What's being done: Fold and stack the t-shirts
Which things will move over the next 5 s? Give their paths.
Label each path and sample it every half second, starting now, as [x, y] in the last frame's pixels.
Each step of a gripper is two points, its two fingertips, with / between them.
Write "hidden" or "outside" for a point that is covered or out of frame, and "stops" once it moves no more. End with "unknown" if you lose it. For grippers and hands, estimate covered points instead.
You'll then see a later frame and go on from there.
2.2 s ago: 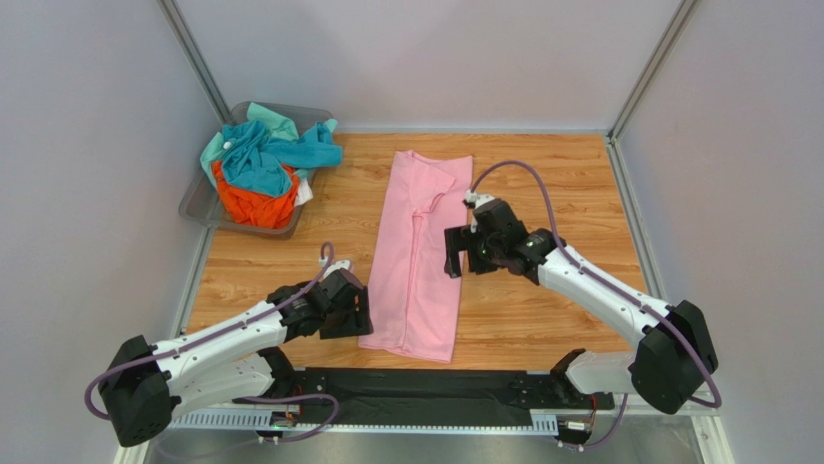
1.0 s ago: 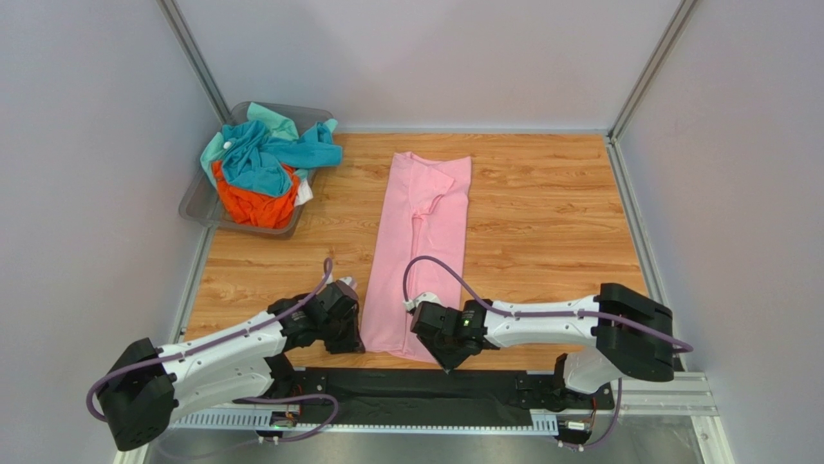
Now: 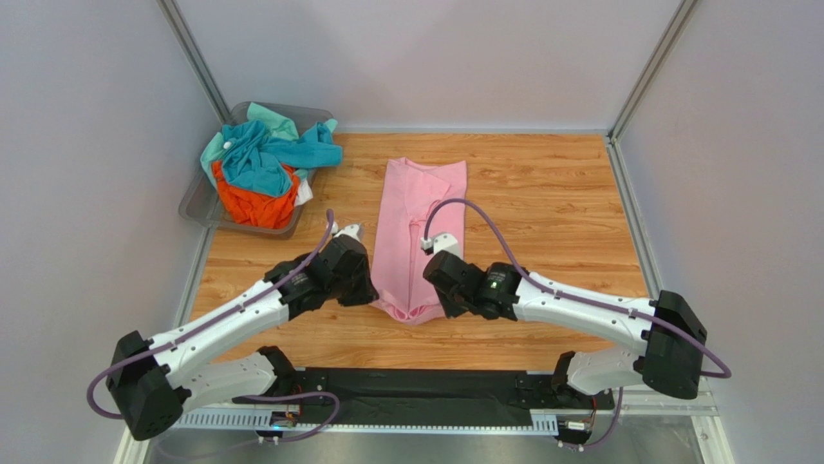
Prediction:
pink t-shirt: [420, 240] [420, 227] [422, 222] [422, 219] [422, 219] [422, 219] [422, 219] [421, 241] [411, 262] stops
robot's left gripper: [377, 295]/[377, 295] [379, 234]/[379, 234] [385, 224]/[385, 224] [388, 221]/[388, 221] [378, 219]/[403, 216] [387, 244]/[415, 239] [386, 272]/[413, 265] [381, 296]/[408, 291] [353, 309]/[384, 306] [348, 332]/[359, 330] [355, 327]/[361, 326]
robot's right gripper: [447, 302]/[448, 302] [453, 242]/[453, 242] [458, 230]/[458, 230] [459, 230]/[460, 230] [445, 228]/[467, 224] [423, 258]/[455, 254] [422, 277]/[452, 275] [422, 308]/[452, 302] [435, 310]/[467, 299] [439, 332]/[469, 322] [432, 337]/[456, 327]

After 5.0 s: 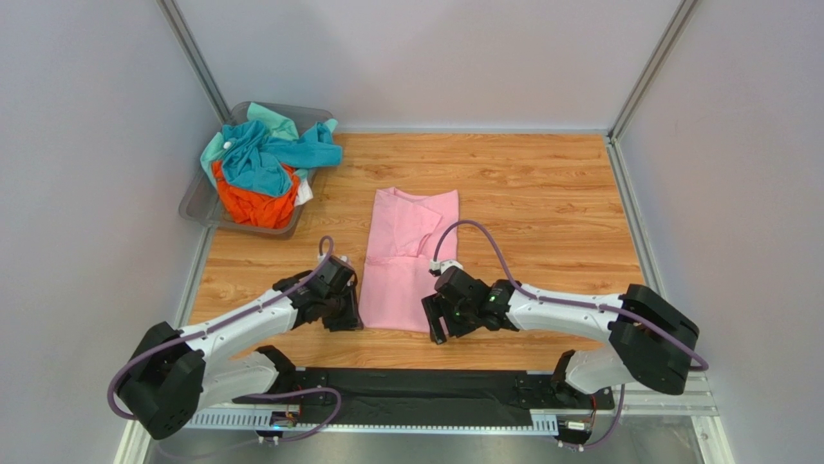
pink t-shirt: [411, 262] [412, 262] [413, 265] [411, 277] [404, 287] [406, 268] [409, 253] [422, 235] [428, 232] [419, 290] [412, 306]
robot's left gripper: [354, 327]/[362, 326] [364, 323]/[364, 323] [361, 322]/[361, 322] [355, 313]/[355, 313] [348, 298]/[348, 298] [355, 254]/[355, 254] [365, 219]/[365, 219] [395, 191]/[395, 191] [414, 201]/[414, 201] [390, 273]/[390, 273] [369, 280]/[369, 280]
robot's right gripper: [432, 337]/[457, 327] [445, 335]/[451, 332] [449, 334]/[450, 334] [444, 341]/[444, 341] [449, 322]/[449, 322] [455, 276]/[455, 276] [454, 247]/[454, 247] [463, 226]/[463, 227] [466, 223]/[466, 223] [456, 282]/[456, 282] [459, 293]/[459, 293]

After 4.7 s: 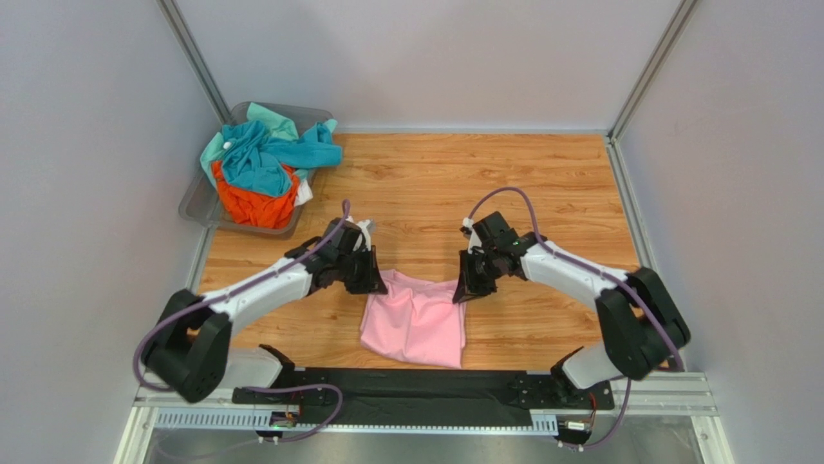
pink t-shirt: [415, 320] [411, 299] [412, 284] [411, 268] [409, 257] stops
robot's left gripper: [386, 290]/[386, 290] [362, 278]/[362, 278] [361, 253]/[361, 253] [365, 233]/[365, 233] [368, 226]/[368, 226] [351, 219]/[383, 213] [369, 277]/[397, 272] [362, 286]/[391, 280] [360, 236]/[391, 231] [367, 233]/[395, 225] [358, 224]/[387, 216]
robot's right gripper: [455, 299]/[455, 299] [462, 293]/[463, 293] [464, 267]/[464, 267] [459, 245]/[459, 245] [453, 234]/[456, 235] [436, 229]/[465, 233] [409, 280]/[435, 280] [418, 285]/[446, 287] [410, 229]/[437, 231] [425, 214]/[449, 223] [435, 208]/[465, 211]

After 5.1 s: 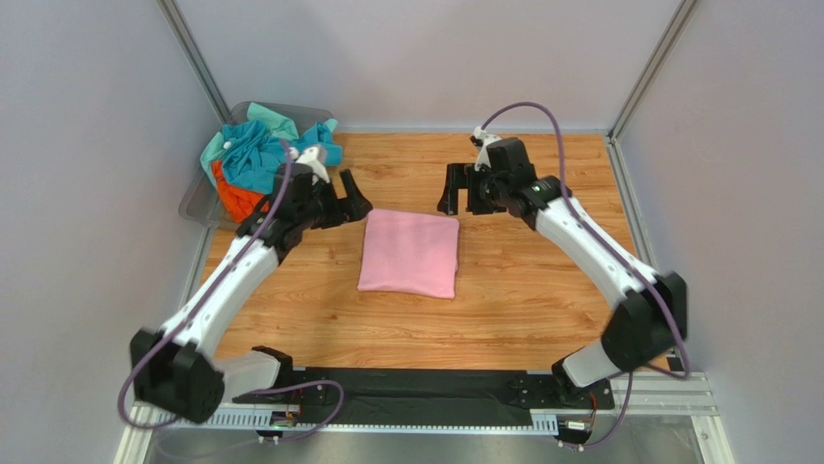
pink t-shirt: [409, 253] [409, 253] [409, 253] [409, 253] [394, 259] [358, 267] [309, 277] [278, 285] [258, 279] [250, 278] [249, 278]
robot's left gripper: [340, 214]/[371, 207] [311, 278]/[341, 266] [327, 275]/[357, 264] [352, 261]/[375, 254] [371, 262]/[371, 262] [314, 274]/[314, 274] [265, 270]/[265, 270] [233, 284]/[233, 284] [214, 285]/[214, 285] [196, 289]/[222, 265] [291, 231]/[324, 215]
robot's right gripper: [441, 206]/[475, 205] [440, 253]/[473, 257] [433, 256]/[466, 260] [443, 251]/[478, 255] [464, 253]/[500, 257] [480, 258]/[515, 262] [480, 260]/[515, 265] [484, 261]/[518, 267] [485, 262]/[520, 268] [487, 263]/[521, 269] [497, 254]/[532, 261]

